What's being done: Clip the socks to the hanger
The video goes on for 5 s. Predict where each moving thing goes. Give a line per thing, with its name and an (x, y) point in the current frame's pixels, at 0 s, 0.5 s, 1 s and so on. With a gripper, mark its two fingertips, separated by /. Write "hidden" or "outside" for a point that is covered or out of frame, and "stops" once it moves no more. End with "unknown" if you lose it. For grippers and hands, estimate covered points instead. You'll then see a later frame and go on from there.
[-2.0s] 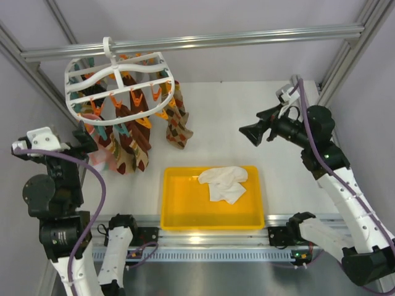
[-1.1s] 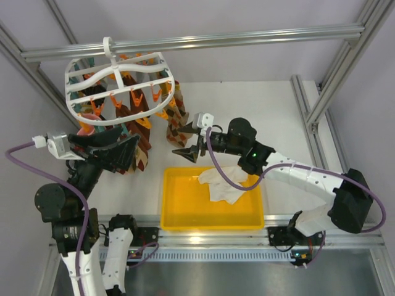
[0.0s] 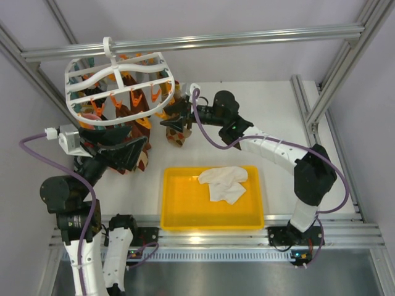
robot's left gripper: (131, 125)/(145, 135) (136, 125)/(146, 129) (140, 126)/(147, 126) (144, 121)/(151, 122) (148, 119)/(157, 120) (146, 122)/(157, 121) (145, 118)/(157, 116) (146, 113)/(153, 111) (152, 110)/(153, 110) stops
robot's right gripper: (160, 122)/(162, 111) (158, 122)/(159, 118) (156, 118)/(158, 115) (154, 120)/(156, 117) (156, 121)/(158, 117) (156, 122)/(158, 118) (155, 121)/(157, 118) (155, 121)/(157, 118) (157, 120)/(159, 115) (166, 137)/(171, 120) (181, 132)/(186, 118)

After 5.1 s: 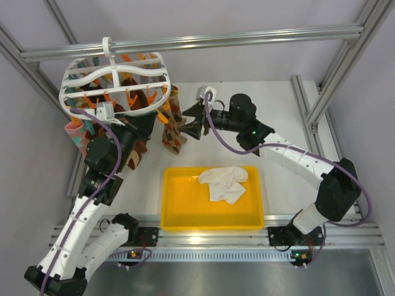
white sock: (226, 191) (226, 191) (226, 191) (226, 191) (226, 191) (226, 191) (226, 191) (226, 191) (226, 191) (224, 191) (216, 192)
robot's right gripper: (177, 128)/(182, 115) (159, 124)/(162, 113) (156, 125)/(158, 118) (154, 121)/(155, 118) (153, 120)/(153, 117) (152, 120)/(153, 117) (153, 118)/(154, 115) (166, 143)/(172, 119) (217, 178)/(216, 158) (219, 198)/(217, 190) (214, 199)/(212, 192)

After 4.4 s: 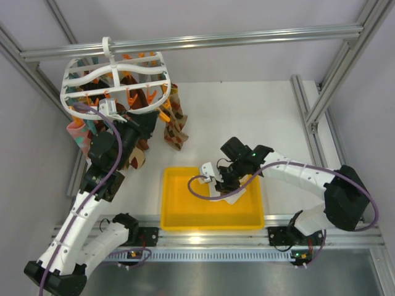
white sock: (226, 191) (218, 192) (209, 193) (203, 188) (210, 197) (202, 204) (201, 205) (200, 204) (197, 189) (189, 148) (183, 146)
white sock: (223, 175) (221, 178) (218, 181) stops
robot's right gripper: (221, 195)/(218, 186) (215, 199)/(213, 193) (208, 197)/(208, 197) (202, 173)/(202, 172) (198, 186)/(198, 186) (184, 207)/(180, 194) (183, 204)/(179, 191) (184, 205)/(183, 202) (182, 172)/(182, 171) (183, 135)/(183, 134) (176, 134)/(177, 133)

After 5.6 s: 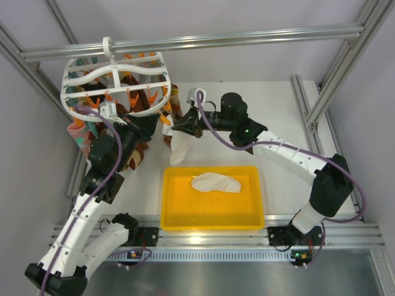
white sock: (177, 142) (177, 141) (184, 133) (189, 128) (179, 133) (166, 134) (170, 132) (163, 134) (169, 137) stops
orange clip: (165, 119) (167, 118) (168, 114) (171, 111) (168, 112) (164, 112) (164, 112) (163, 112) (162, 112) stops
orange clip: hidden hidden (141, 121) (150, 119) (151, 120) (150, 118) (150, 118) (149, 119) (149, 120) (151, 121) (152, 122)
robot's left gripper: (157, 114)/(157, 114) (156, 116)/(161, 115) (154, 120)/(164, 120) (148, 125)/(155, 125) (148, 123)/(154, 122) (150, 121)/(153, 120) (150, 121)/(153, 121) (149, 121)/(153, 121) (145, 119)/(153, 117) stops
robot's right gripper: (172, 127)/(172, 126) (170, 124)/(170, 124) (177, 117)/(177, 116) (183, 112)/(183, 111) (182, 122)/(183, 117) (166, 134)/(167, 125) (154, 131)/(157, 121) (153, 124)/(155, 120) (153, 125)/(154, 123) stops

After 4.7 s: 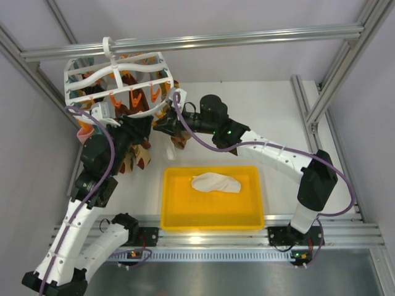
white sock: (216, 183) (216, 183) (216, 183) (216, 183) (216, 183) (216, 183) (216, 183) (216, 183) (216, 183) (215, 184) (207, 185)
robot's left gripper: (145, 118)/(151, 116) (141, 121)/(150, 118) (139, 124)/(149, 121) (137, 128)/(150, 123) (138, 121)/(149, 117) (144, 120)/(148, 118) (147, 118)/(149, 118) stops
robot's right gripper: (153, 127)/(154, 125) (153, 128)/(154, 126) (154, 128)/(155, 125) (153, 126)/(154, 124) (153, 127)/(154, 124) (154, 128)/(155, 126) (156, 140)/(160, 125) (204, 184)/(202, 162) (209, 196)/(207, 182) (196, 193)/(195, 182) (193, 188)/(193, 187)

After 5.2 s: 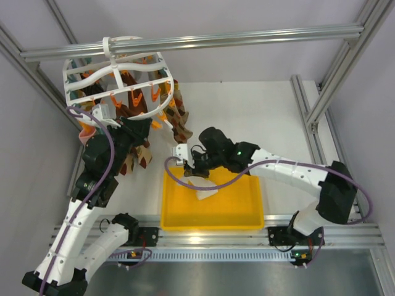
white sock: (167, 138) (167, 140) (168, 139) (168, 139) (167, 139) (168, 139) (168, 140) (171, 140) stops
white sock: (200, 186) (187, 186) (213, 192) (216, 195) (216, 195) (211, 189) (185, 159) (177, 154) (167, 149) (169, 146) (169, 145)
robot's right gripper: (185, 175)/(185, 174) (190, 170)/(190, 170) (221, 176)/(221, 176) (214, 182)/(215, 169) (205, 199)/(204, 186) (202, 195)/(202, 194) (184, 154)/(184, 153) (170, 145)/(170, 144) (162, 137)/(163, 136) (164, 133)/(165, 133) (165, 133)/(165, 133)

